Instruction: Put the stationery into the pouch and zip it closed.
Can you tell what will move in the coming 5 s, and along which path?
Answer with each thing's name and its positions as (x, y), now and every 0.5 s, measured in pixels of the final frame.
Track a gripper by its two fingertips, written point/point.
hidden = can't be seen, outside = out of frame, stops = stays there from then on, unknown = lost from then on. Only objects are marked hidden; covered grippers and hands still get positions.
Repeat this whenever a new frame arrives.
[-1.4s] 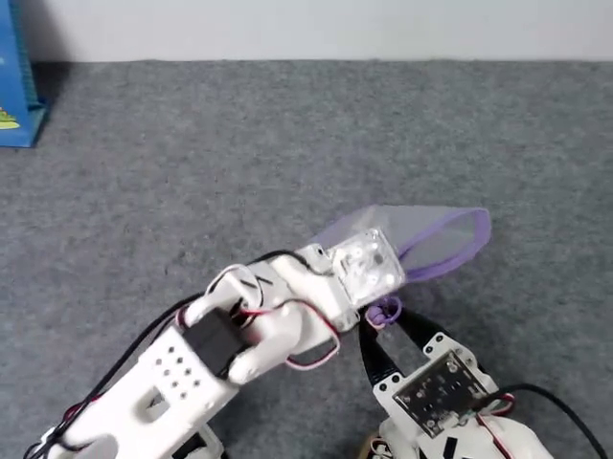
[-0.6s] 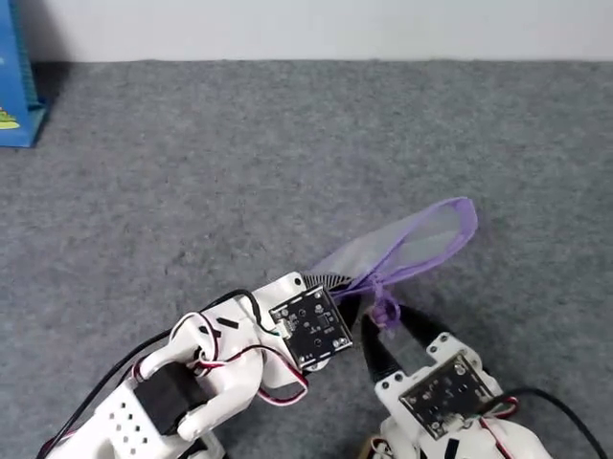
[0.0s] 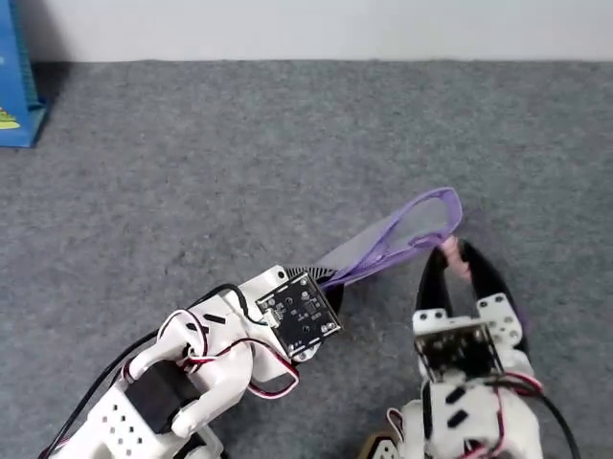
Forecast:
purple mesh zipper pouch: (390, 240) (388, 240) (386, 240) (384, 240) (383, 237) (384, 238) (384, 237) (385, 239) (386, 242) (386, 248) (382, 252)
left gripper: (340, 271)/(345, 276) (337, 272)/(342, 277) (334, 273)/(339, 278) (331, 273)/(336, 278) (329, 272)/(334, 277) (330, 272)/(335, 277) (330, 272)/(335, 277) (331, 273)/(336, 278) (333, 275)/(336, 280) (333, 277)/(339, 286) (329, 286)/(349, 311)
right gripper: (438, 247)/(461, 240) (428, 265)/(457, 257) (419, 284)/(454, 274) (410, 302)/(450, 291) (387, 282)/(424, 266) (372, 292)/(410, 275) (364, 282)/(402, 266) (391, 265)/(420, 253) (441, 244)/(460, 237) (479, 223)/(498, 219) (458, 226)/(476, 221)

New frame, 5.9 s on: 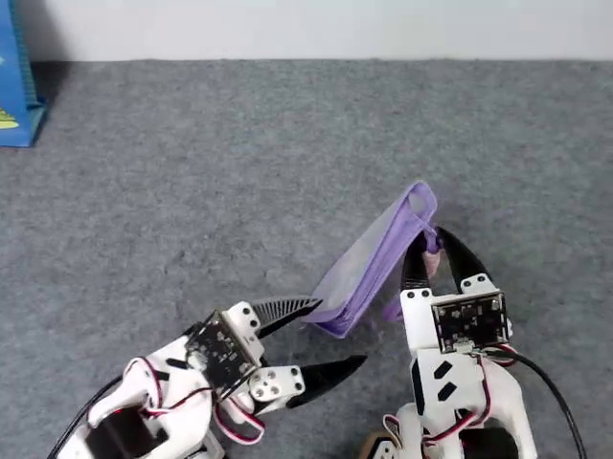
purple mesh zipper pouch: (374, 261) (373, 262) (373, 263) (374, 267) (374, 273) (368, 262) (374, 253) (379, 223) (380, 208) (377, 213) (376, 214)
green and white glue stick: hidden hidden hidden hidden (358, 291) (351, 273) (352, 260) (366, 223) (385, 198) (402, 191) (413, 191)
orange marker: hidden hidden hidden hidden (351, 300) (347, 290) (350, 281) (362, 247) (374, 227) (382, 227) (383, 228)
yellow and white pen: hidden hidden hidden hidden hidden (336, 285) (336, 279) (348, 243) (356, 223) stops
yellow and white pen: hidden hidden hidden hidden hidden (342, 287) (343, 282) (354, 247) (364, 227) (369, 228) (370, 229)
white eraser: hidden hidden hidden hidden hidden hidden (376, 295) (387, 272) (394, 255) stops
left gripper: (323, 301)/(367, 357) (333, 294)/(367, 332) (336, 290)/(359, 311) (327, 286)/(344, 297) (308, 278)/(331, 288) (257, 231)/(301, 245) (218, 207)/(268, 218) (175, 199)/(226, 201) (167, 217)/(204, 217) (179, 247)/(194, 251) (185, 274)/(193, 276)
right gripper: (421, 232)/(438, 227) (413, 237)/(430, 232) (419, 238)/(440, 231) (455, 233)/(484, 226) (511, 229)/(552, 230) (417, 256)/(501, 246) (409, 243)/(494, 234) (427, 229)/(509, 225) (423, 244)/(480, 243) (414, 270)/(434, 271) (406, 303)/(416, 304)

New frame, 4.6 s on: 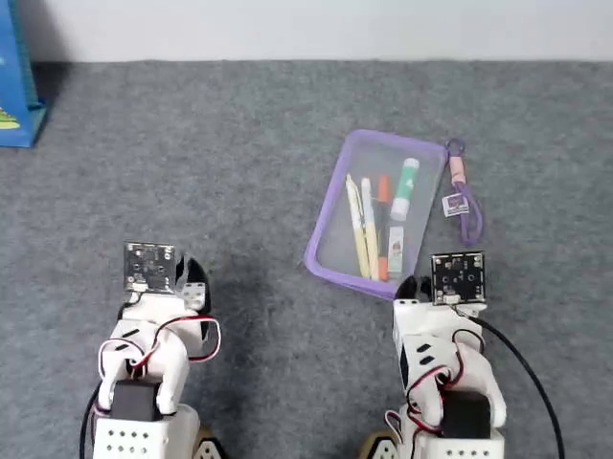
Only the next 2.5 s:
left gripper: (182, 253)/(192, 257) (186, 278)/(193, 280) (187, 289)/(194, 291) stops
right gripper: (413, 275)/(425, 276) (408, 307)/(417, 308) (411, 323)/(420, 324) (411, 332)/(420, 332) stops

